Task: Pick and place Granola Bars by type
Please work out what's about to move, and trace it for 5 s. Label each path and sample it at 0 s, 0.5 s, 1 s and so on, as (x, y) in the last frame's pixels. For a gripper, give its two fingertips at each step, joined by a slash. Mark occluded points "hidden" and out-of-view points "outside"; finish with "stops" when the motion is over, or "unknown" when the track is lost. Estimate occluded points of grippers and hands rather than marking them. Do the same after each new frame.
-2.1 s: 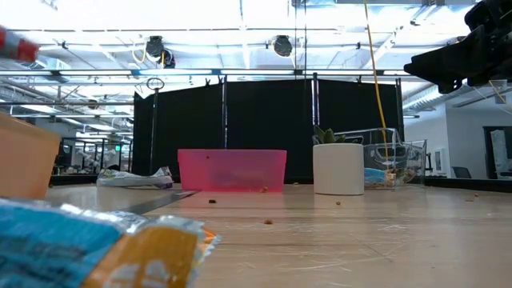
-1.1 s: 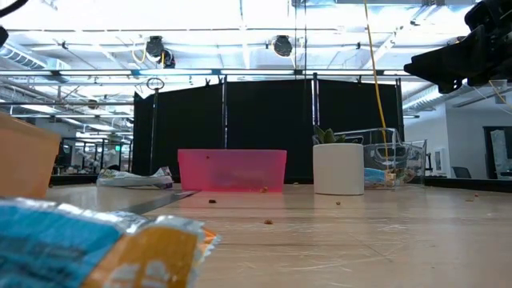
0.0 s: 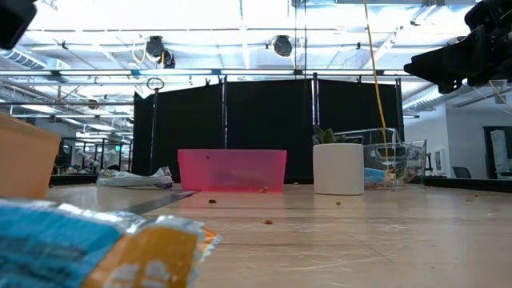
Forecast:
white and purple granola bar: (135, 179) (135, 179) (135, 179) (135, 179) (135, 179) (135, 179) (135, 179) (135, 179) (135, 179) (138, 163) (142, 136)
robot's left gripper: outside (74, 52)/(79, 25) (144, 1)/outside (132, 37)/(130, 29) (147, 77)/(140, 74) (124, 134)/(113, 135) (130, 157)/(118, 162) (135, 169)/(125, 174) (138, 176)/(128, 179) (137, 181)/(130, 183) (132, 181)/(131, 181)

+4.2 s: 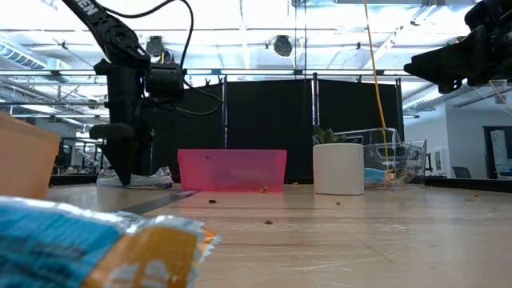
white and purple granola bar: (135, 179) (139, 152) (144, 125) (154, 97) (187, 75) (214, 105) (236, 126) (245, 142) (244, 174) (244, 177) (244, 179)
robot's left gripper: (137, 180)/(127, 183) (136, 181)/(135, 182) (132, 169)/(131, 169) (153, 96)/(153, 96) (186, 81)/(186, 81) (215, 110)/(215, 110) (235, 129)/(235, 129) (243, 145)/(243, 145) (240, 172)/(240, 172) (242, 173)/(243, 175) (239, 146)/(244, 152)

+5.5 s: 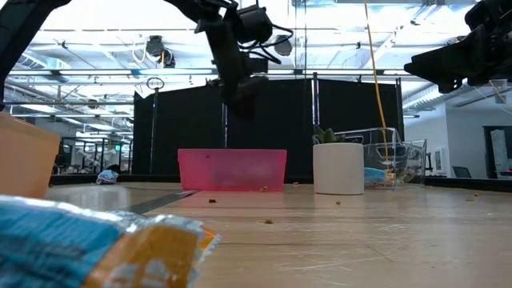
robot's left gripper: (242, 117)/(252, 120) (214, 108)/(227, 111) (172, 98)/(190, 105) (126, 89)/(156, 98) (101, 126)/(134, 134) (91, 154)/(125, 160) (93, 165)/(126, 169) (95, 166)/(128, 168) (97, 170)/(129, 173) (97, 171)/(129, 175) (95, 177)/(128, 178)

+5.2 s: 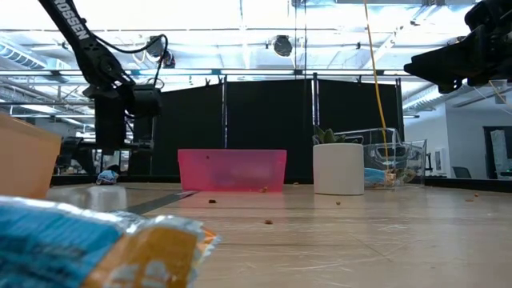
blue and purple granola bar: (107, 178) (107, 178) (111, 178) (115, 177) (128, 169) (154, 149) (188, 118) (214, 74) (221, 87) (227, 120) (236, 136)
robot's left gripper: (95, 178)/(129, 178) (95, 179)/(129, 178) (105, 178)/(124, 177) (109, 184)/(110, 184) (119, 179)/(119, 179) (136, 158)/(136, 158) (180, 118)/(181, 118) (205, 77)/(205, 77) (208, 85)/(208, 85) (213, 117)/(213, 117) (225, 132)/(225, 132)

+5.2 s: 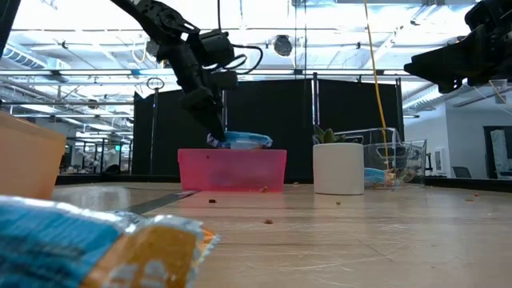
blue and purple granola bar: (239, 142) (237, 156) (235, 174) stops
robot's left gripper: (225, 139)/(225, 139) (227, 152)/(227, 152) (229, 162)/(229, 162) (229, 162)/(226, 163) (230, 124)/(228, 124) (216, 84)/(210, 78) (194, 64)/(186, 48) (179, 22)/outside (159, 32)/outside (141, 44)/outside (119, 58)/outside
robot's right gripper: (417, 81)/(410, 86) (417, 81)/(410, 86) (417, 81)/(410, 86) (417, 81)/(410, 86) (417, 81)/(410, 86) (417, 81)/(410, 86) (416, 73)/(409, 79) (415, 68)/(409, 75) (415, 70)/(409, 78) (416, 75)/(410, 82) (416, 76)/(410, 83)

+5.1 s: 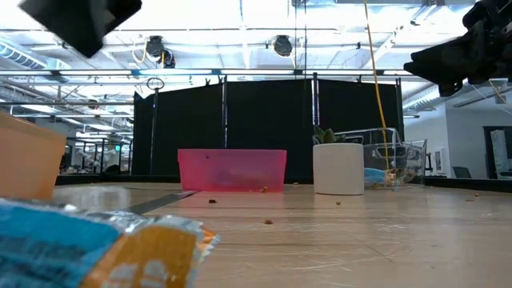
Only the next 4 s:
blue and orange granola bar: (94, 250) (94, 250) (94, 250) (94, 250) (121, 186) (148, 123) (174, 59) hidden hidden
robot's left gripper: (110, 54)/outside (39, 114)/outside (67, 172)/outside (39, 185)/outside outside outside (158, 88)/(157, 88) (290, 5)/(290, 5) outside
robot's right gripper: (416, 78)/(410, 84) (416, 81)/(410, 87) (416, 81)/(410, 87) (416, 81)/(410, 87) (416, 81)/(410, 87) (416, 81)/(410, 87) (416, 40)/(410, 50) outside/(407, 0) outside

